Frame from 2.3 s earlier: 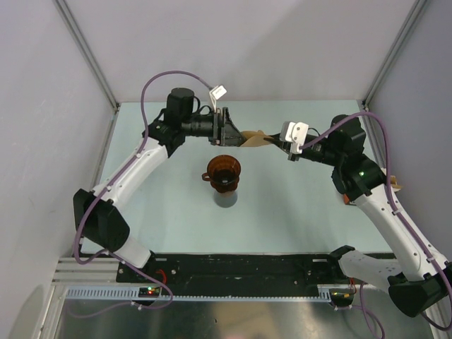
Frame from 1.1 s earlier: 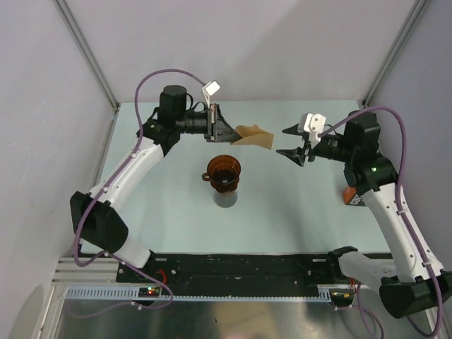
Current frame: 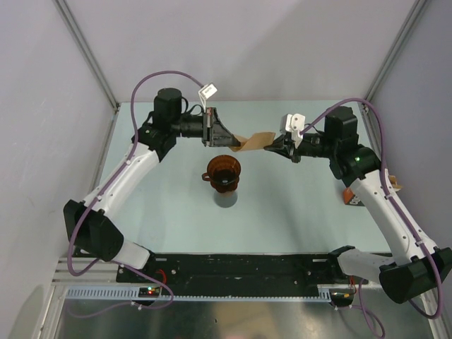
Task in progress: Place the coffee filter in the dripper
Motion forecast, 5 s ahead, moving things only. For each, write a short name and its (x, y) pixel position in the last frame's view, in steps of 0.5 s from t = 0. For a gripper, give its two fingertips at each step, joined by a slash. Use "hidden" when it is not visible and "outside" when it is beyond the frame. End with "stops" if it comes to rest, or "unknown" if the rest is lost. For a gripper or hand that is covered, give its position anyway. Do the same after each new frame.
brown paper coffee filter: (253, 142) (253, 141) (254, 140) (253, 138) (251, 134) (251, 130) (247, 131) (245, 131) (245, 132) (243, 134) (245, 130)
robot's left gripper: (240, 143)/(240, 143) (241, 143)/(244, 144) (248, 144)/(251, 146) (239, 139)/(245, 142) (245, 135)/(250, 138) (247, 135)/(250, 136) (247, 134)/(247, 134) (247, 135)/(247, 135) (247, 135)/(247, 135) (247, 135)/(247, 135) (246, 131)/(246, 131)
robot's right gripper: (265, 146)/(265, 146) (264, 146)/(264, 146) (262, 147)/(262, 147) (265, 146)/(265, 146) (261, 142)/(261, 142) (261, 137)/(261, 137) (260, 139)/(261, 137) (264, 142)/(264, 139) (263, 139)/(263, 139) (262, 138)/(262, 138) (264, 135)/(264, 135)

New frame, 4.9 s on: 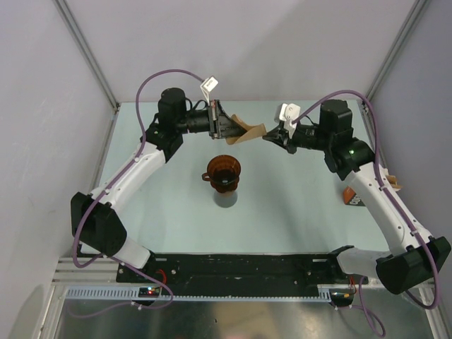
brown paper coffee filter: (244, 131) (249, 126) (249, 123) (249, 109) (249, 112) (252, 119) (252, 121) (253, 121) (254, 123) (255, 122) (258, 119)
robot's left gripper: (246, 132)/(246, 132) (246, 131)/(248, 132) (249, 132)/(251, 132) (249, 123)/(249, 123) (242, 108)/(242, 108) (243, 110)/(243, 110) (245, 111)/(245, 111) (246, 112)/(246, 112) (248, 113)/(248, 113) stops
robot's right gripper: (263, 136)/(263, 136) (266, 134)/(266, 134) (264, 136)/(264, 136) (266, 139)/(272, 124) (279, 116)/(295, 101) (258, 115)/(277, 97) (255, 120)/(274, 102) (258, 117)/(273, 104) (256, 119)/(269, 109) (261, 115)/(263, 113) (263, 112)/(263, 112)

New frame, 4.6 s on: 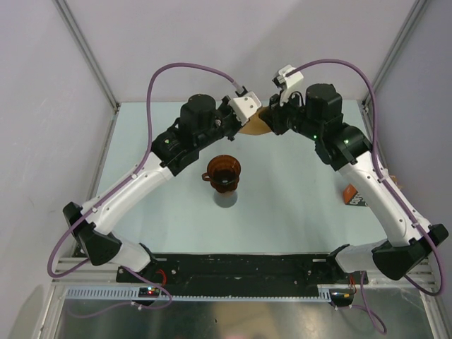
brown paper coffee filter: (255, 121) (258, 119) (256, 113) (256, 113) (257, 114) (254, 113) (254, 113) (256, 110) stops
robot's left gripper: (248, 113)/(248, 113) (245, 109)/(251, 115) (239, 107)/(246, 110) (246, 111)/(251, 113) (246, 110)/(253, 112) (249, 110)/(249, 110) (250, 109)/(250, 109) (252, 108)/(252, 108) (257, 110)/(257, 110) (257, 110)/(258, 111) (255, 108)/(255, 108)
robot's right gripper: (260, 114)/(261, 113) (264, 112)/(264, 112) (265, 109)/(265, 109) (264, 108)/(264, 108) (263, 109)/(263, 109) (257, 112)/(271, 107) (254, 112)/(276, 103) (260, 109)/(268, 106) (260, 106)/(260, 106) stops

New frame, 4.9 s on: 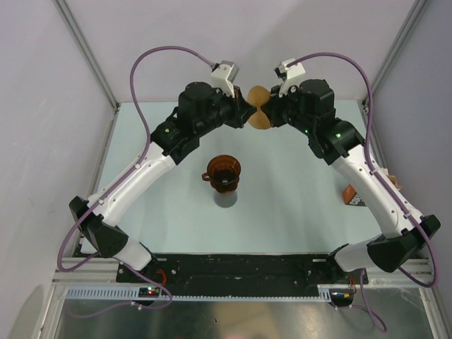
brown paper coffee filter: (259, 107) (255, 110) (256, 110) (259, 112) (258, 112) (259, 112) (262, 113) (269, 116) (272, 133) (269, 148) (265, 156)
robot's left gripper: (255, 108)/(256, 108) (249, 107)/(249, 107) (248, 106)/(248, 106) (256, 112)/(256, 112) (255, 111)/(255, 111) (254, 111)/(254, 111) (259, 111)/(259, 111) (245, 107)/(262, 117) (220, 122)/(229, 146) (244, 149)/(244, 168) (250, 153)/(250, 168)
robot's right gripper: (263, 106)/(263, 106) (262, 109)/(271, 105) (265, 110)/(265, 110) (260, 113)/(260, 113) (263, 112)/(271, 108) (265, 111)/(267, 110) (263, 112)/(263, 112) (273, 115)/(273, 115) (275, 129)/(275, 129) (269, 143)/(269, 143) (263, 158)/(263, 158)

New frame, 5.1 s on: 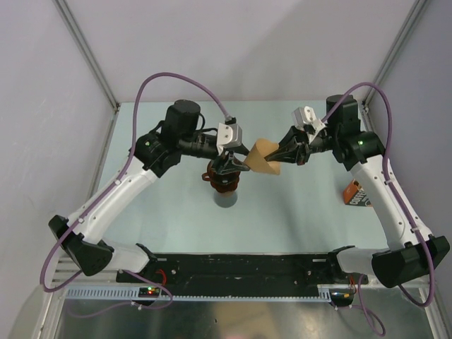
brown paper coffee filter: (263, 157) (263, 158) (264, 158) (265, 152) (264, 141) (264, 135) (262, 133) (263, 137) (263, 140) stops
robot's left gripper: (251, 155)/(250, 169) (251, 155)/(251, 168) (252, 160)/(252, 164) (250, 160)/(250, 160) (251, 146)/(251, 146) (252, 146)/(252, 146) (249, 138)/(251, 155) (249, 130)/(253, 153) (255, 133)/(257, 153) (256, 140)/(256, 146) (253, 140)/(253, 140)
robot's right gripper: (263, 158)/(263, 158) (263, 158)/(263, 158) (262, 158)/(262, 158) (275, 161)/(274, 137) (277, 173)/(278, 150) (267, 148)/(267, 146) (268, 146)/(268, 146) (268, 152)/(268, 152) (267, 153)/(267, 153) (267, 153)/(267, 153) (274, 158)/(282, 136)

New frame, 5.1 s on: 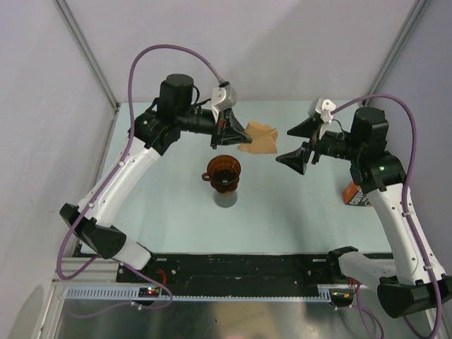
brown paper coffee filter: (259, 139) (260, 139) (261, 136) (265, 132) (265, 130) (268, 128) (268, 125) (268, 123) (267, 126) (266, 131) (267, 133)
robot's left gripper: (252, 140)/(252, 140) (253, 139)/(253, 139) (254, 137)/(254, 137) (248, 131)/(250, 147) (253, 143)/(253, 143) (254, 141)/(254, 141) (254, 139)/(254, 139) (253, 127)/(255, 142) (256, 126)/(256, 126) (261, 123)/(261, 124) (258, 126)/(260, 144)
robot's right gripper: (276, 157)/(286, 133) (268, 153)/(274, 126) (264, 142)/(264, 141) (268, 140)/(268, 140) (268, 141)/(268, 141) (264, 153)/(267, 135) (259, 138)/(259, 137) (263, 137)/(263, 137) (263, 142)/(263, 142) (261, 147)/(261, 147) (263, 147)/(263, 147)

